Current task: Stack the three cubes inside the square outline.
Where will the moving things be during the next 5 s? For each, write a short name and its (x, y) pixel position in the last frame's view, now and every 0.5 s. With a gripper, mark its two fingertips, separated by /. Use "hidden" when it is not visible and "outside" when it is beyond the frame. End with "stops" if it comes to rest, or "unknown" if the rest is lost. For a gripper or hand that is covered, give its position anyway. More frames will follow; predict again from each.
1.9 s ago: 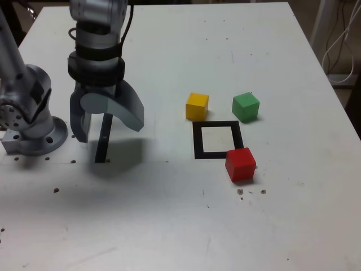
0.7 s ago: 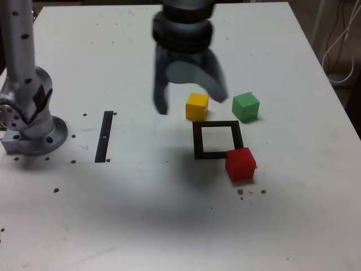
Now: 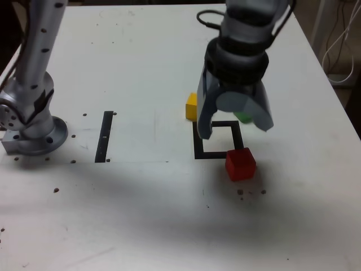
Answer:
red cube: (241, 164) (241, 164) (241, 164) (245, 167) (237, 153) (227, 141) (219, 136) (215, 136) stops
gripper: (258, 136)/(208, 129) (261, 163)/(214, 156) (259, 168)/(222, 164) (252, 172)/(232, 171) (242, 162)/(230, 162) (215, 138)/(204, 138) (219, 138)/(207, 137) (241, 141)/(204, 139) (244, 127)/(196, 126) (215, 97)/(167, 93) (212, 102)/(167, 96)

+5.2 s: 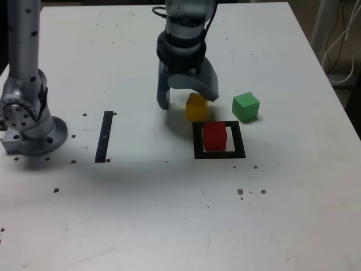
yellow cube: (197, 107) (197, 107) (197, 107) (196, 107) (195, 107) (197, 106) (193, 89) (219, 106) (213, 117) (212, 120) (214, 120)
gripper: (212, 105)/(169, 101) (211, 108)/(170, 103) (216, 110)/(178, 107) (206, 110)/(183, 108) (204, 110)/(189, 109) (204, 109)/(191, 107) (201, 93)/(187, 91) (228, 110)/(213, 106) (221, 124)/(206, 123) (215, 121)/(200, 119) (222, 123)/(206, 121)

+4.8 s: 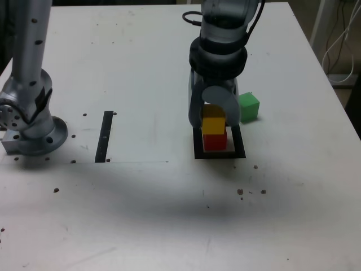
green cube: (246, 107) (246, 107) (246, 107) (246, 107) (246, 107) (246, 107) (246, 107) (246, 107) (243, 106) (243, 100) (248, 78)
gripper: (219, 122)/(204, 120) (225, 124)/(207, 123) (238, 125)/(205, 122) (249, 117)/(199, 112) (261, 85)/(209, 76) (258, 102)/(218, 75) (262, 121)/(229, 94) (257, 124)/(228, 101) (247, 117)/(233, 107) (242, 106)/(240, 105) (246, 80)/(245, 80)

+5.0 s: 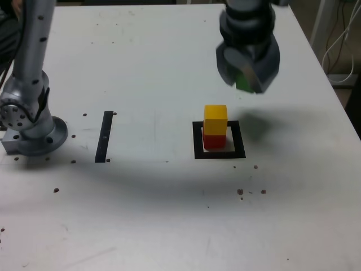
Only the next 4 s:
green cube: (248, 78) (219, 83) (206, 90) (214, 97) (216, 99) (217, 101) stops
gripper: (246, 80)/(245, 80) (209, 56)/(209, 56) (195, 94)/(195, 94) (205, 103)/(205, 103) (220, 108)/(206, 106) (244, 113)/(202, 106) (242, 101)/(189, 92) (230, 76)/(173, 71) (174, 87)/(120, 76)

